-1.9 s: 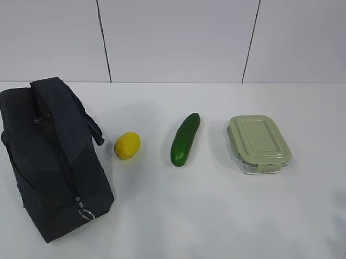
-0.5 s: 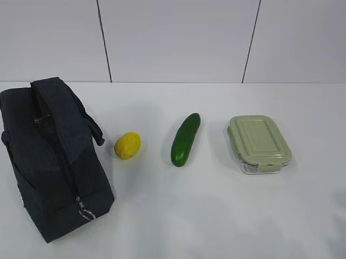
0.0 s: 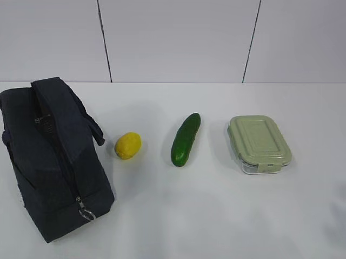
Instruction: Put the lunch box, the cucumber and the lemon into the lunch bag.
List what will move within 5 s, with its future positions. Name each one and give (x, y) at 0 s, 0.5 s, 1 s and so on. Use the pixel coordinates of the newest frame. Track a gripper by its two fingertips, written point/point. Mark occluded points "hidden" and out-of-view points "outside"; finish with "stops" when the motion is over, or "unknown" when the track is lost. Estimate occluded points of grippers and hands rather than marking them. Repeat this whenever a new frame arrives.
robot's right gripper: outside outside outside (303, 96)/(334, 106) (280, 98)/(304, 102) (310, 97)/(331, 101) (292, 107)/(305, 114) (290, 112)/(304, 121) (277, 132)/(289, 142) (273, 133)/(282, 142) (274, 133)/(281, 140)

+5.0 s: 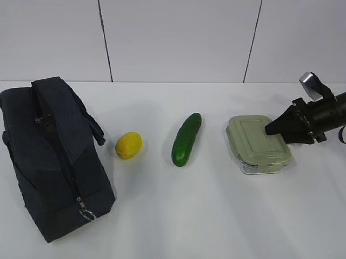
green-lidded glass lunch box: (258, 144) (258, 144) (258, 144) (258, 144) (255, 145) (254, 145) (252, 145) (251, 144) (250, 143) (250, 140) (252, 139)
robot's right gripper: (274, 132)/(281, 140) (271, 131)/(280, 141) (270, 129)/(278, 139) (269, 127)/(278, 138) (264, 126)/(273, 137) (261, 129)/(270, 141) (261, 129)/(268, 138) (261, 129)/(268, 138) (261, 127)/(267, 137) (262, 124)/(269, 134) (263, 123)/(270, 133)

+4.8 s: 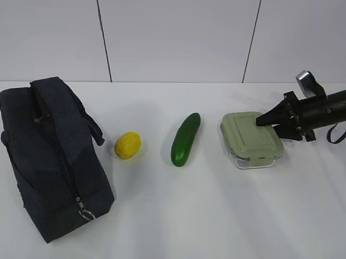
green-lidded glass lunch box: (252, 139) (253, 139) (254, 135) (255, 116) (255, 89) (260, 73) (256, 76) (252, 77) stops
robot's left gripper: outside outside outside outside outside outside outside outside outside outside/(11, 116) outside/(15, 115)
robot's right gripper: (263, 123)/(270, 133) (263, 123)/(271, 133) (265, 122)/(272, 131) (267, 100)/(274, 109) (267, 65)/(275, 76) (273, 50)/(281, 61) (265, 54)/(273, 65) (263, 54)/(271, 65) stops

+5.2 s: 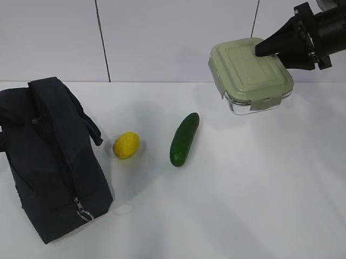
dark navy lunch bag: (56, 160) (57, 160) (62, 161) (66, 162) (69, 162) (84, 164) (91, 164) (93, 164) (91, 163) (84, 162) (77, 161)
green-lidded glass lunch box: (251, 76) (248, 74) (225, 71) (173, 79) (122, 87) (109, 102) (121, 120) (114, 136) (98, 147) (88, 154) (82, 157)
yellow lemon: (128, 145) (128, 145) (128, 145) (128, 145) (128, 145) hidden hidden hidden hidden (139, 145) (139, 145)
robot's left gripper: (7, 140)/(21, 122) (18, 131)/(18, 131) (35, 131)/(35, 131) (38, 125)/(39, 125) (39, 125)/(39, 125) (58, 128)/(58, 128) (60, 124)/(60, 124) (66, 123)/(67, 123) (66, 122)/(66, 122) (65, 120)/(65, 120) (64, 119)/(64, 119)
robot's right gripper: (262, 53)/(270, 63) (263, 50)/(271, 61) (237, 42)/(246, 55) (192, 44)/(202, 59) (132, 56)/(147, 70) (122, 60)/(139, 71) (140, 84)/(157, 90) (114, 110)/(133, 110) (96, 117)/(115, 114) (85, 116)/(105, 114) (80, 121)/(100, 118)

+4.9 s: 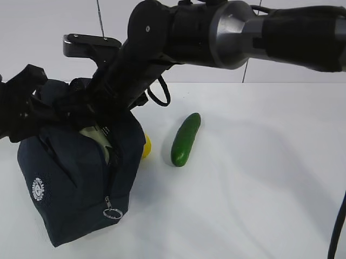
dark navy lunch bag: (79, 161) (68, 163) (71, 162) (70, 163) (67, 164) (62, 166) (57, 168) (54, 169) stops
green-lidded glass lunch box: (84, 156) (74, 160) hidden hidden hidden hidden hidden hidden hidden hidden hidden
robot's left gripper: (64, 119)/(65, 119) (64, 118)/(64, 118) (64, 119)/(64, 118) (64, 122)/(65, 121) (51, 126)/(51, 126) (33, 135)/(33, 135) (30, 133)/(31, 132) (31, 132)/(31, 132) (30, 131)/(31, 131) (29, 130)/(30, 129) (31, 127)/(31, 127)
robot's right gripper: (82, 121)/(102, 118) (72, 122)/(93, 121) (68, 122)/(93, 122) (71, 122)/(96, 119) (90, 83)/(116, 78) (136, 68)/(161, 64) (187, 89)/(211, 87) (189, 116)/(213, 118) (180, 127)/(207, 133) (174, 129)/(199, 138) (174, 131)/(199, 139)

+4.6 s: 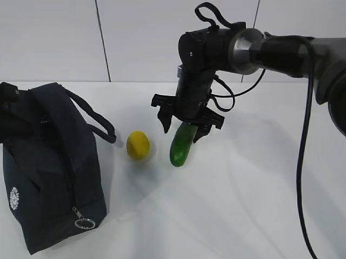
green cucumber: (185, 140) (185, 140) (185, 140) (185, 140) (185, 140) (185, 140) (185, 140) (185, 140) (184, 128) (173, 109) (122, 62)
robot's right gripper: (174, 129)/(199, 137) (174, 131)/(199, 139) (178, 129)/(202, 137) (178, 128)/(202, 135) (180, 128)/(204, 135) (180, 128)/(204, 135) (179, 127)/(203, 134) (180, 131)/(202, 137) (183, 132)/(199, 136) (179, 106)/(196, 107) (111, 27)/(129, 35)

